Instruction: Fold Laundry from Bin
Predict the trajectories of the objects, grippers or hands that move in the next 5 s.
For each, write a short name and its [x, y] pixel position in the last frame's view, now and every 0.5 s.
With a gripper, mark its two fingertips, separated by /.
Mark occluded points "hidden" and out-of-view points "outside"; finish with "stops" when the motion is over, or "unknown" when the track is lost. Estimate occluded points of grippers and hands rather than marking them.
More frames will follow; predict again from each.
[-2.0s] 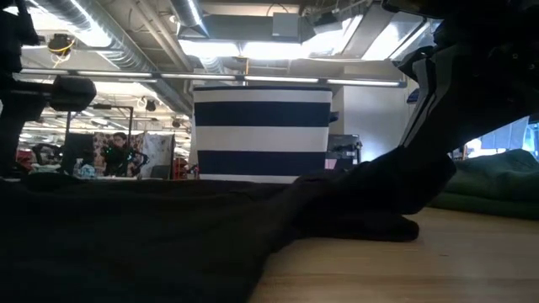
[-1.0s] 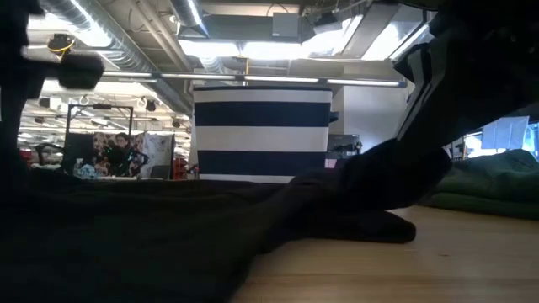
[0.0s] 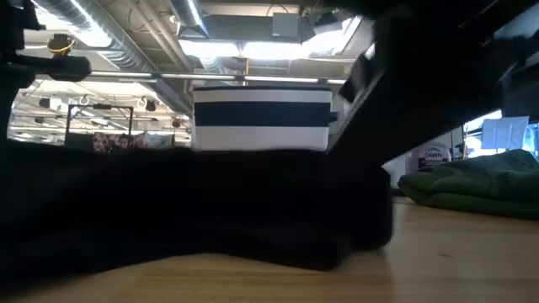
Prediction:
robot's left gripper: outside [9, 147]/outside [72, 112]/[60, 114] [141, 124]/[138, 124] [154, 170]/[153, 170] [168, 193]/[167, 193] [192, 153]/[192, 154] [105, 100]/[100, 99] outside outside outside
robot's right gripper: [320, 154]/[320, 154] [271, 150]/[267, 164] [311, 82]/[303, 106] [331, 82]/[335, 90] [337, 165]/[343, 168] [349, 202]/[354, 202] [352, 193]/[358, 193] [350, 190]/[357, 190] stops

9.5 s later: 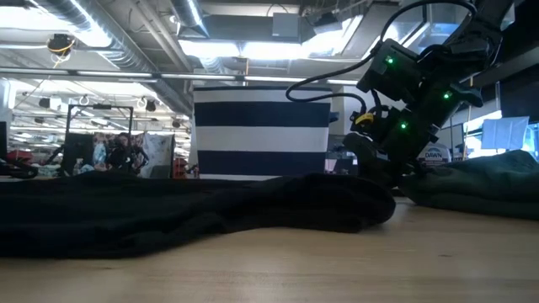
robot's left gripper: outside outside outside outside outside outside [138, 158]/[135, 160] [179, 178]/[179, 178] [181, 189]/[181, 189] [191, 171]/[191, 171] [206, 133]/[206, 133]
robot's right gripper: [352, 193]/[357, 193] [352, 193]/[358, 193] [353, 193]/[359, 193] [353, 194]/[359, 194] [350, 193]/[355, 194] [337, 182]/[342, 183] [321, 171]/[324, 173] [327, 123]/[328, 130] [308, 193]/[311, 198] [288, 133]/[290, 144] [321, 88]/[323, 93]

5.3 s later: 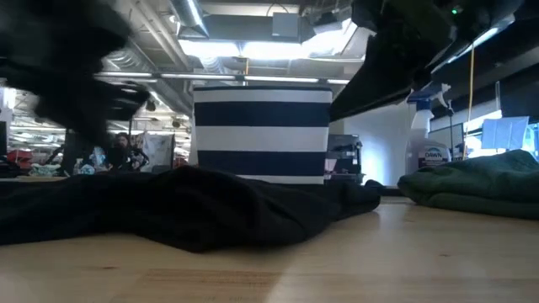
black garment: [173, 208] [173, 208] [173, 208] [172, 208] [171, 208] [169, 208] [169, 205] [171, 197] [173, 189] [200, 194] [204, 196]
robot's left gripper: [114, 149]/[114, 149] outside outside outside outside outside outside outside [114, 137]/[114, 137] [170, 139]/[167, 139] [184, 171]/[169, 172]
robot's right gripper: [326, 103]/[328, 106] [323, 101]/[326, 103] [320, 96]/[323, 98] stops

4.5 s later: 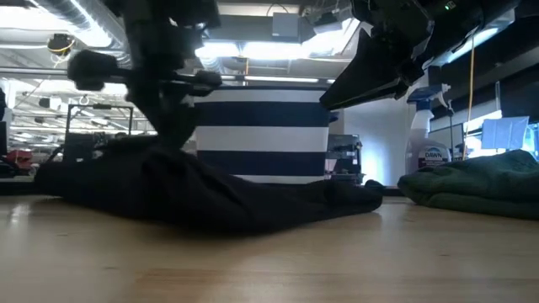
robot's left gripper: [170, 139]/[167, 139] [184, 171]/[169, 172] [190, 145]/[175, 149] [170, 144]/[157, 147] [182, 156]/[173, 161] [165, 133]/[154, 138] [180, 153]/[170, 159] [178, 140]/[169, 145] [183, 165]/[176, 170] [196, 133]/[192, 137] [159, 105]/[148, 110]
robot's right gripper: [319, 95]/[322, 98] [318, 93]/[321, 96] [318, 93]/[321, 97] [318, 93]/[321, 97] [318, 93]/[321, 97] [319, 95]/[322, 98] [319, 94]/[322, 98] [319, 94]/[322, 98] [319, 94]/[321, 98] [324, 101]/[326, 104] [324, 144]/[326, 146]

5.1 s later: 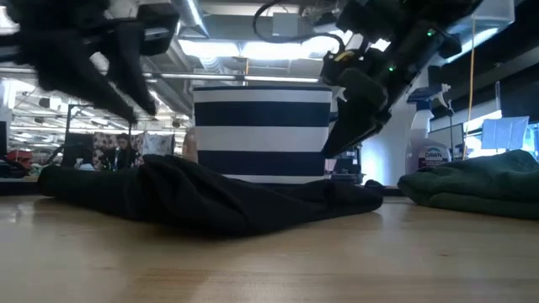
black garment: [205, 197] [205, 197] [205, 197] [208, 198] [208, 202] [187, 215] [150, 225] [145, 221] [141, 218] [141, 217] [136, 217]
robot's left gripper: [152, 113]/[138, 118] [138, 163]/[102, 182] [164, 162]/[111, 194] [194, 176]/[159, 215] [175, 222]/[172, 225] [57, 265]/[50, 269] outside outside outside outside outside
robot's right gripper: [322, 147]/[324, 148] [320, 146]/[322, 147] [317, 143]/[319, 145] [315, 142]/[317, 144] [313, 140]/[315, 142] [338, 164]/[336, 163] [367, 206]/[360, 198] [378, 211]/[345, 188] [325, 225]/[287, 176] [326, 220]/[277, 162] [312, 207]/[284, 175]

